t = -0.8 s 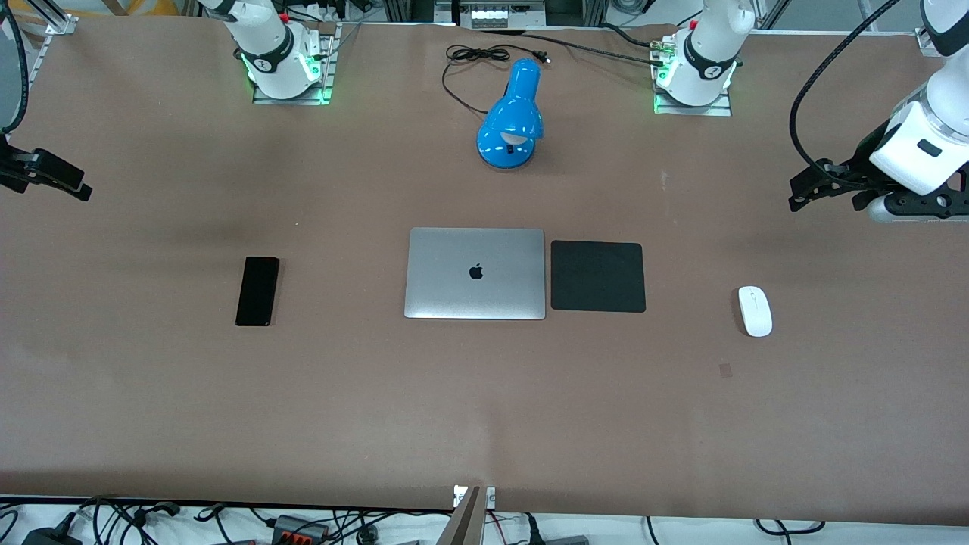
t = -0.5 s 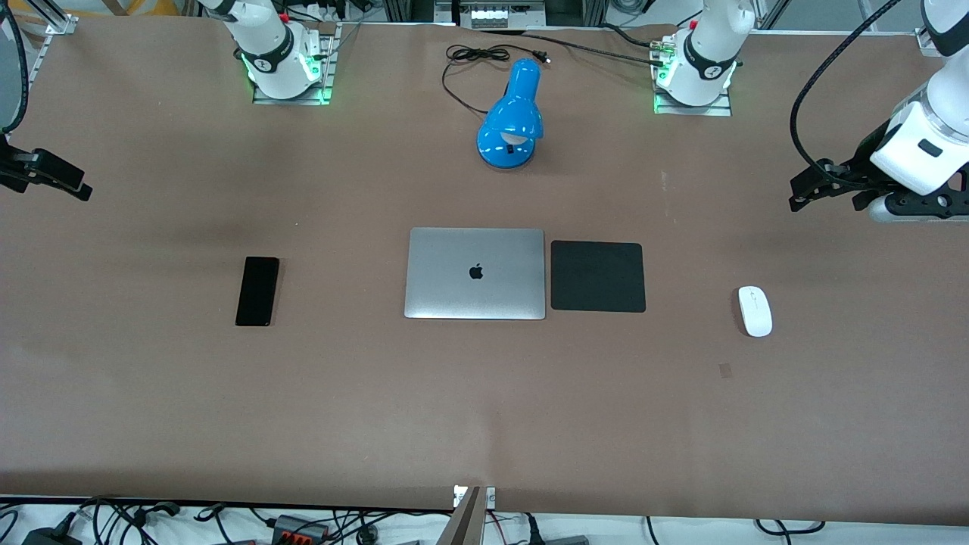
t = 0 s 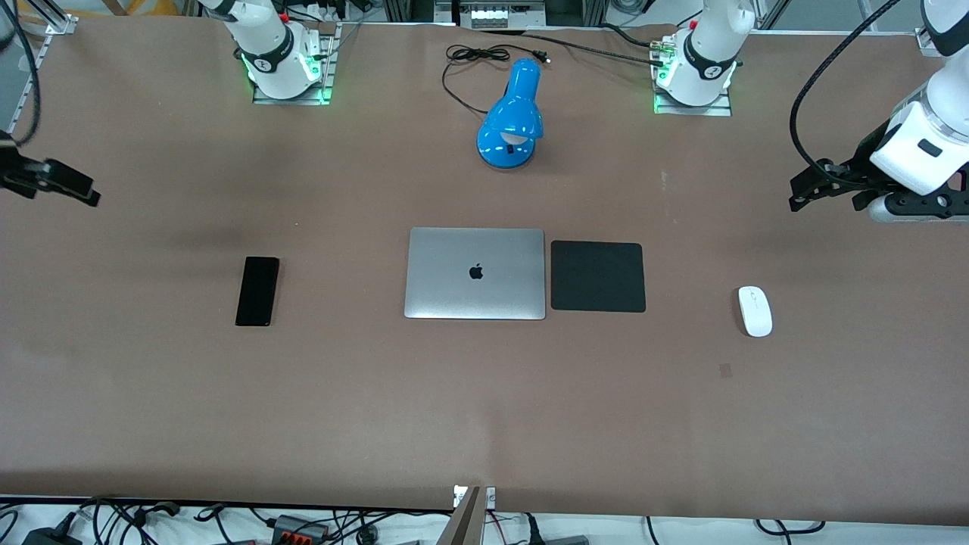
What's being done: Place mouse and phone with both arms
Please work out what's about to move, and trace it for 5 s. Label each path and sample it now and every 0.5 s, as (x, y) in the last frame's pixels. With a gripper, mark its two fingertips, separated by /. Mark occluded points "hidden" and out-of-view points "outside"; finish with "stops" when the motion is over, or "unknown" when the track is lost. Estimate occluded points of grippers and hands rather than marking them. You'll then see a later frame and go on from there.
black phone: (257, 291) (257, 291) (257, 291) (257, 291) (257, 291) (257, 291) (266, 295) (344, 294) (355, 294) stops
white mouse: (754, 310) (754, 310) (754, 310) (754, 310) (754, 310) (754, 310) (757, 314) (774, 279) (678, 254) hidden hidden
robot's left gripper: (793, 207)/(851, 206) (787, 195)/(845, 195) (779, 229)/(830, 227) (763, 295)/(808, 292) (740, 306)/(780, 305) (736, 316)/(773, 315) (742, 320)/(768, 319) (758, 289)/(789, 291) (666, 256)/(697, 258) (611, 276)/(638, 276) (596, 281)/(621, 281)
robot's right gripper: (39, 194)/(95, 201) (159, 263)/(203, 267) (204, 268)/(243, 275) (226, 276)/(264, 282) (233, 281)/(270, 286) (239, 281)/(276, 287) (249, 286)/(280, 290) (329, 287)/(361, 288) (337, 289)/(373, 291) (222, 326)/(266, 338) (103, 255)/(150, 274)

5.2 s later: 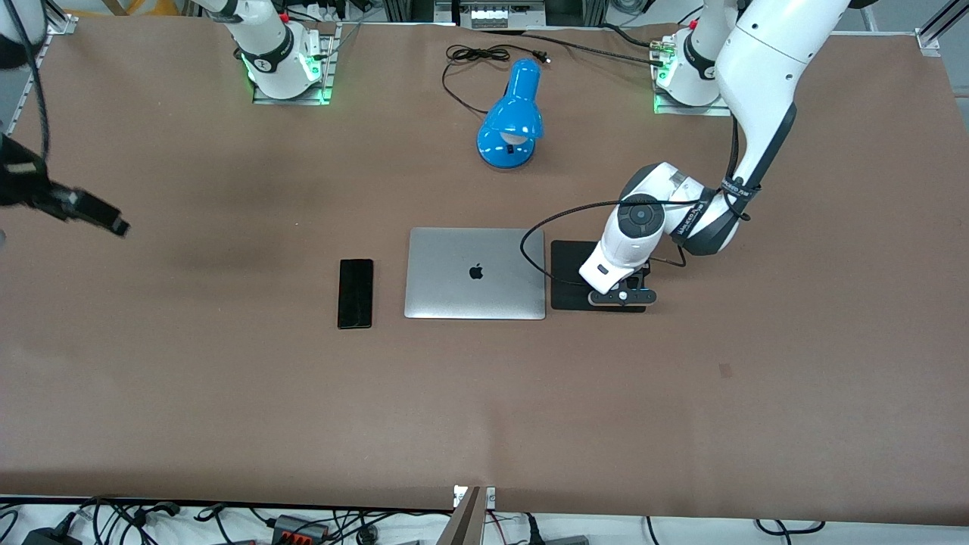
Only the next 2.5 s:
robot's left gripper: (594, 280)/(619, 280) (595, 286)/(636, 285) (657, 274)/(708, 274) (724, 242)/(784, 245) (774, 236)/(828, 240) (819, 221)/(880, 224)
robot's right gripper: (73, 218)/(124, 232) (52, 192)/(106, 202) (22, 209)/(79, 221) stops

